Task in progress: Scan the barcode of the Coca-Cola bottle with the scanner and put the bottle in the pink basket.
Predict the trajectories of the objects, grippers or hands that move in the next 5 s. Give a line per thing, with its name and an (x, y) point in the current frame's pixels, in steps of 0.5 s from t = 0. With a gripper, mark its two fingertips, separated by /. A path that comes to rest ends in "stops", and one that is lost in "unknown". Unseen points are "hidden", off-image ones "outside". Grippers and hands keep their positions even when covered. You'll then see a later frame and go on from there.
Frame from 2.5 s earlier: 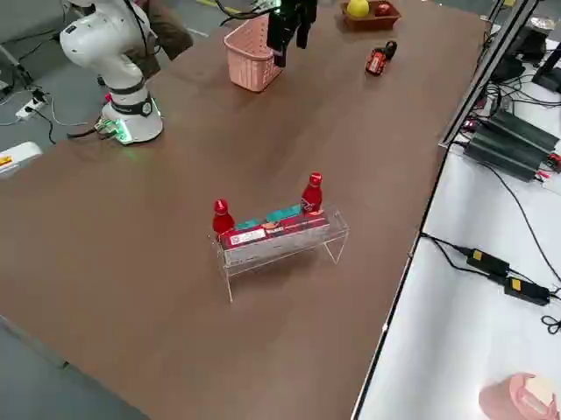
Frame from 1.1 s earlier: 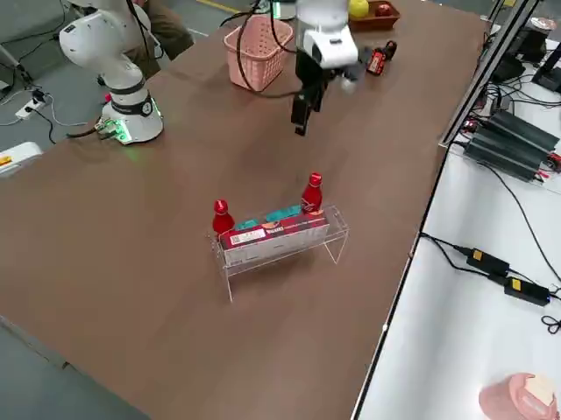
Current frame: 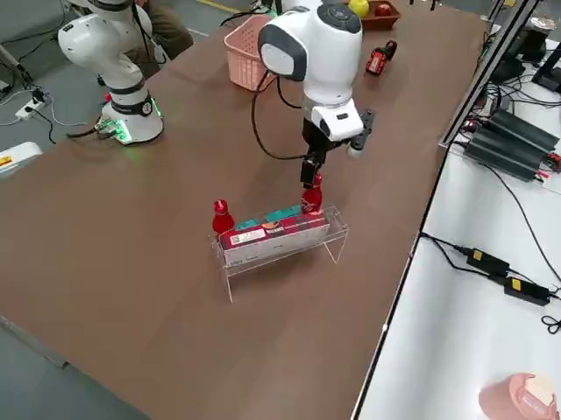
red Coca-Cola bottle: (311, 199) (311, 199) (311, 199) (311, 199) (311, 199) (311, 199) (312, 194) (315, 185) (323, 155) (335, 111) (345, 83)
left gripper: (307, 186)/(319, 165) (309, 190)/(318, 174) (309, 192)/(317, 178) (307, 193)/(316, 179) (309, 191)/(316, 180) (311, 189)/(316, 181) (312, 181)/(317, 174) (314, 169)/(318, 162) (323, 138)/(327, 132) (338, 94)/(342, 89) (348, 68)/(351, 63)
right gripper: (411, 4)/(432, 10) (402, 22)/(423, 28) (394, 33)/(415, 40) (388, 40)/(407, 47) (384, 44)/(404, 50) (381, 48)/(400, 53) (380, 50)/(398, 55) (380, 50)/(397, 56) (382, 51)/(398, 57) (387, 51)/(398, 56) (389, 48)/(401, 53)

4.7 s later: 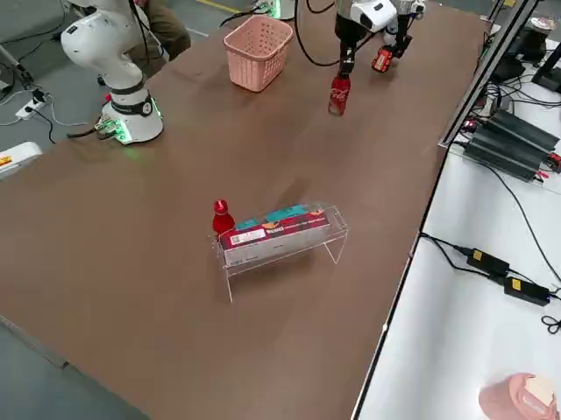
red Coca-Cola bottle: (339, 93) (349, 76) (358, 64) (363, 71) (366, 72) (370, 69) (371, 66) (371, 62) (372, 59) stops
red and black barcode scanner: (387, 56) (390, 52) (394, 48) (394, 43) stops
left gripper: (344, 77)/(347, 72) (351, 62)/(354, 57) (357, 52)/(360, 48) (359, 62)/(362, 58) (360, 65)/(364, 61) (362, 62)/(366, 58) (363, 59)/(367, 55) (363, 56)/(367, 51) (363, 52)/(367, 48) stops
right gripper: (388, 51)/(399, 56) (390, 46)/(402, 52) (392, 42)/(404, 48) stops

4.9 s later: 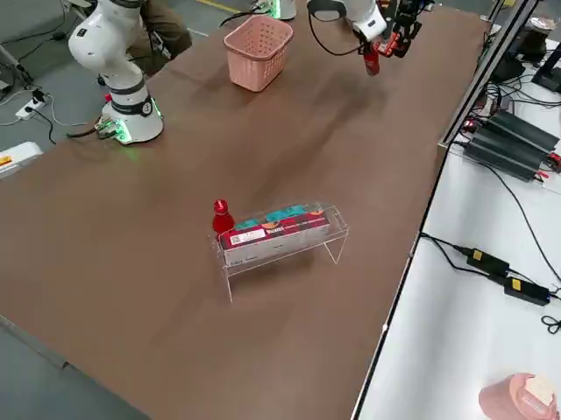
red Coca-Cola bottle: (372, 60) (352, 47) (333, 35) (305, 25) (277, 14) (272, 21) (273, 31) (273, 42) (271, 46) stops
red and black barcode scanner: (393, 42) (391, 42) (390, 42) (391, 45) (392, 48) (390, 53) (388, 58) (387, 63) stops
left gripper: (363, 53)/(367, 49) (348, 37)/(352, 33) (333, 21)/(337, 18) (304, 12)/(308, 10) (275, 4)/(280, 2) (270, 10)/(275, 8) (271, 19)/(277, 17) (273, 29)/(278, 26) (271, 33)/(277, 30) (270, 37)/(277, 33) (281, 32)/(292, 24)
right gripper: (394, 41)/(406, 46) (393, 40)/(405, 45) (393, 39)/(404, 45) (392, 40)/(404, 45) (391, 41)/(403, 45) (389, 45)/(402, 49) (388, 50)/(400, 54) (386, 54)/(398, 59) (384, 54)/(399, 60) (383, 54)/(400, 61) (399, 39)/(413, 47)

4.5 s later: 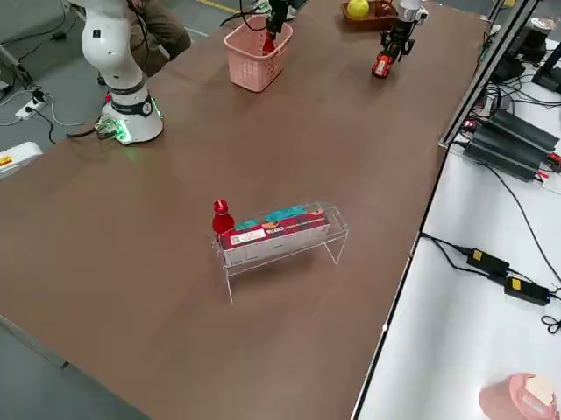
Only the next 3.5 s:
left gripper: (270, 37)/(277, 33) (281, 32)/(292, 24) (292, 27)/(308, 15) (299, 25)/(318, 10) (289, 34)/(311, 18) (280, 43)/(303, 26) stops
right gripper: (383, 54)/(400, 61) (399, 39)/(413, 47) (415, 23)/(427, 33) (428, 10)/(438, 22) outside outside outside outside

